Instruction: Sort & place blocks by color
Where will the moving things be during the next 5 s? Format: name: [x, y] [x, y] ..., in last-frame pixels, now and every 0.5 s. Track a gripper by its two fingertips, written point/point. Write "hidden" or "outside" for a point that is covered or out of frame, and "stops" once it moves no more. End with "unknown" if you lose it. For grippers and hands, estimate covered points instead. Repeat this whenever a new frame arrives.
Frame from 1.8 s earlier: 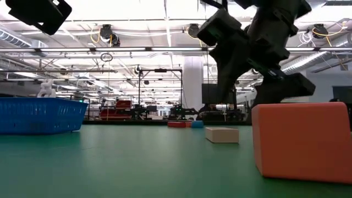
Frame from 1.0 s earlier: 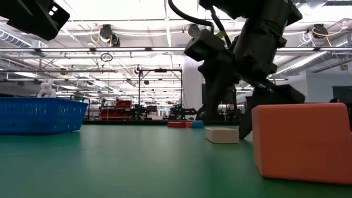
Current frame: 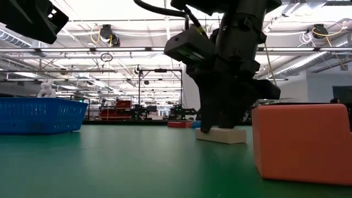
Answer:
beige wooden block: [221, 135] [213, 129] [212, 133] [212, 133] [212, 133] [214, 132] [212, 109] [241, 81] [277, 79] [294, 89] hidden
robot's left gripper: [50, 39]/[26, 27] [76, 40]/[62, 31] [108, 53]/[104, 48] [109, 57]/[104, 54] [108, 59]/[103, 56] [107, 59]/[102, 57] [107, 60]/[102, 57] [107, 60]/[102, 57] [107, 60]/[103, 57] [112, 61]/[108, 58] [134, 66]/[136, 65]
robot's right gripper: [216, 143]/[226, 144] [221, 96]/[224, 97] [205, 69]/[209, 73] [203, 93]/[218, 110] [197, 121]/[208, 126] [202, 130]/[209, 128] [204, 124]/[207, 124] [234, 78]/[236, 80] [271, 74]/[272, 75] [291, 97]/[293, 97] [268, 82]/[274, 88]

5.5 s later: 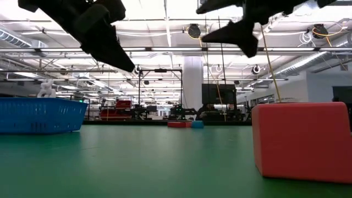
orange-red cube: [303, 142] [303, 142] [303, 142] [303, 142] [290, 141] [274, 139] [240, 125] [194, 104] [161, 67] [156, 75] [161, 76]
robot's left gripper: [132, 70]/[133, 68] [122, 61]/[118, 58] [120, 59]/[117, 54] [119, 59]/[116, 54] [113, 56]/[109, 50] [112, 55]/[107, 49] [112, 55]/[107, 49] [116, 54]/[113, 46] [127, 64]/[128, 57] [139, 59]/[142, 54] [143, 55]/[145, 48]
robot's right gripper: [198, 14]/[202, 39] [198, 32]/[204, 68] [231, 25]/[223, 83] outside/[234, 58] [304, 98]/[233, 111] [266, 99]/[224, 116] [263, 141]/[239, 146] [195, 106]/[194, 115] [157, 67]/[160, 72] [155, 78]/[159, 78] [159, 81]/[162, 77]

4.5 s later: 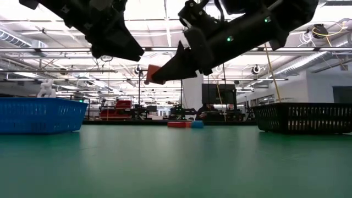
orange-red cube: [156, 75] [161, 76] [155, 57] [155, 52] [158, 55] [159, 56] [159, 54] [158, 53] [158, 53] [158, 50] [156, 32]
robot's left gripper: [139, 59]/[142, 54] [143, 55]/[145, 48] [148, 54]/[151, 48] [151, 52]/[154, 44] [151, 52]/[154, 46] [141, 64]/[143, 63] [139, 57]/[139, 55] [144, 50]/[145, 45] [139, 51]/[139, 47] [140, 54]/[140, 47] [146, 47]/[147, 27]
robot's right gripper: [155, 78]/[159, 78] [159, 81]/[162, 77] [152, 61]/[155, 56] [152, 55]/[154, 48] [154, 56]/[156, 49] [158, 62]/[160, 55] [157, 58]/[159, 51] [156, 57]/[160, 53] [156, 57]/[160, 53] [156, 57]/[160, 53] [154, 39]/[157, 33]

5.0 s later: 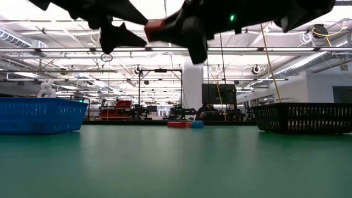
orange-red cube: [156, 31] hidden hidden hidden hidden hidden [119, 48] [56, 78] hidden hidden hidden
robot's left gripper: [146, 44]/[146, 24] [148, 11]/outside outside outside outside [153, 6]/outside [119, 62]/[120, 53] [37, 88]/[38, 85] [30, 94]/[30, 91] [50, 89]/[49, 88] [57, 85]/[54, 85]
robot's right gripper: [153, 35]/[157, 29] outside outside outside outside outside/[154, 8] [187, 43]/[199, 49] [195, 83]/[208, 87] [197, 105]/[212, 108] [184, 97]/[199, 106] [188, 116]/[205, 124]

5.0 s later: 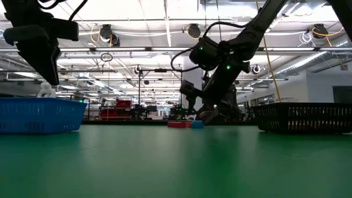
blue block: [197, 124] [200, 124] [199, 124] [196, 124] [196, 124] [196, 124] [200, 124] [243, 91] [298, 50] hidden hidden
robot's left gripper: [57, 85]/[54, 85] [58, 85]/[56, 85] [58, 85]/[56, 85] [58, 85]/[56, 85] [58, 85]/[56, 85] [58, 85]/[56, 85] [58, 85]/[56, 85] [58, 85]/[57, 85] [64, 83]/[63, 83] [77, 78]/[77, 77] [81, 76]/[81, 75]
robot's right gripper: [188, 115]/[204, 122] [193, 121]/[207, 123] [195, 121]/[204, 121] [191, 116]/[199, 115] [188, 112]/[203, 114] [190, 123]/[206, 125] [196, 129]/[204, 130] [187, 112]/[193, 114] [210, 49]/[215, 60] outside outside

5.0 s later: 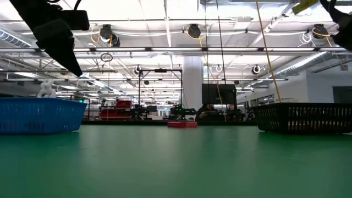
robot's left gripper: [81, 76]/[81, 75] [81, 76]/[81, 75] [81, 76]/[81, 75] [81, 76]/[81, 75] [87, 72]/[88, 73] [96, 71]/[97, 71] stops
robot's right gripper: outside outside [222, 8]/[228, 35] [201, 48]/[210, 55] [210, 60]/[218, 68] [205, 63]/[213, 71] [177, 69]/[185, 76] [165, 97]/[176, 99] [169, 102]/[182, 106] [170, 116]/[184, 118] [172, 117]/[185, 118]

